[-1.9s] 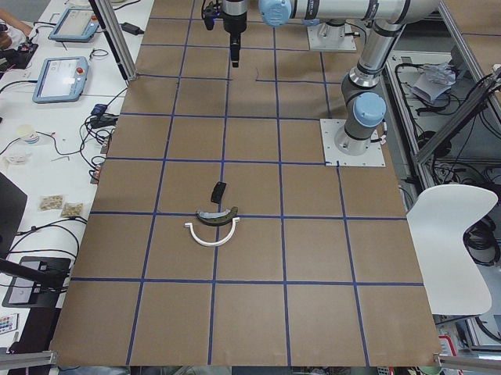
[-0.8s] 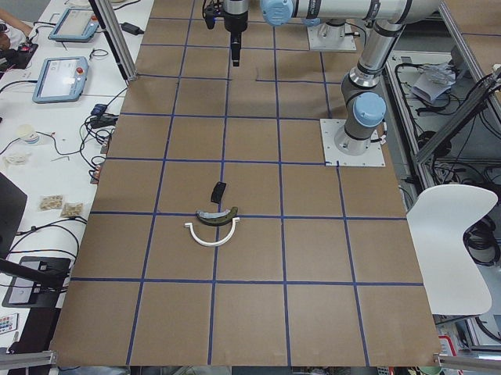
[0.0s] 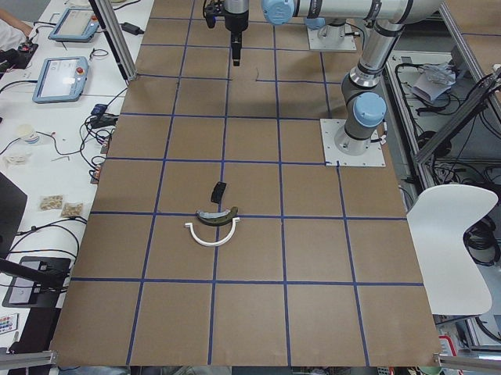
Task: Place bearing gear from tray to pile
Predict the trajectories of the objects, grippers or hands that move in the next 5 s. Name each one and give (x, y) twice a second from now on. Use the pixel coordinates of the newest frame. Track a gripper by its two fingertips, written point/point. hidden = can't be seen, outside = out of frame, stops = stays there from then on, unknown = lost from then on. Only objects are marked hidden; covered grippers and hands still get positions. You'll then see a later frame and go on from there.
robot's left gripper: (236, 66)/(237, 51) (237, 66)/(237, 50) (235, 67)/(235, 51) (234, 64)/(234, 48) (238, 59)/(239, 42) (230, 71)/(231, 54) (215, 80)/(216, 64) (217, 78)/(217, 64) (220, 77)/(219, 65) (223, 80)/(222, 69) (224, 81)/(224, 74)
robot's right gripper: outside outside outside (228, 31)/(230, 29) (225, 63)/(227, 61) (223, 66)/(229, 62) (226, 25)/(232, 18) outside outside outside outside

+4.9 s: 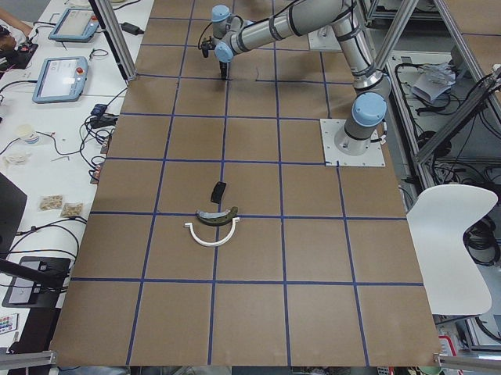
small black bearing gear: (224, 77) (222, 73) (221, 99) (219, 129) (225, 160) (236, 183) stops
robot's left gripper: (224, 81)/(224, 73) (223, 77)/(223, 73) (209, 84)/(209, 80) (215, 123)/(215, 118) (231, 173)/(231, 167) (236, 184)/(236, 177) (230, 180)/(230, 163) (214, 144)/(214, 126) (207, 108)/(205, 91) (210, 97)/(208, 80) (214, 94)/(211, 78)
robot's right gripper: outside outside outside outside outside outside outside outside outside (216, 42)/(216, 40) (216, 72)/(215, 70)

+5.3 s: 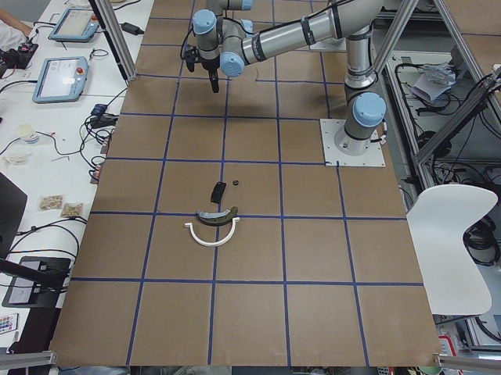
small black bearing gear: hidden hidden hidden (213, 82) (213, 83) (213, 83) (215, 91) (222, 123) (229, 155) (235, 171) (238, 177)
robot's left gripper: (216, 93)/(214, 77) (219, 87)/(216, 72) (217, 87)/(215, 74) (216, 90)/(214, 78) (213, 90)/(211, 79) (214, 88)/(214, 83) (211, 88)/(210, 84) (209, 110)/(210, 105) (228, 151)/(229, 146) (240, 173)/(241, 167) (241, 176)/(241, 170)
robot's right gripper: (215, 68)/(214, 62) (221, 10)/(222, 2) outside outside outside stops

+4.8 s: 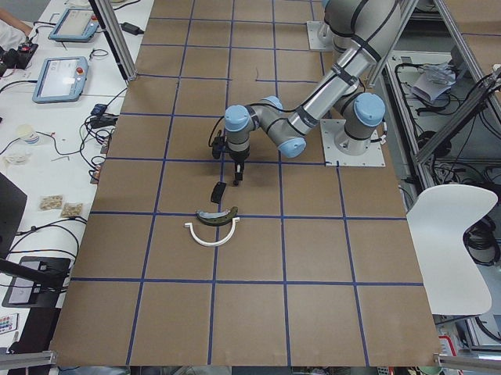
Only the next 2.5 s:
robot's left gripper: (241, 175)/(242, 169) (240, 177)/(240, 171) (235, 181)/(236, 169) (226, 155)/(228, 138) (223, 88)/(224, 73) (236, 58)/(238, 44)

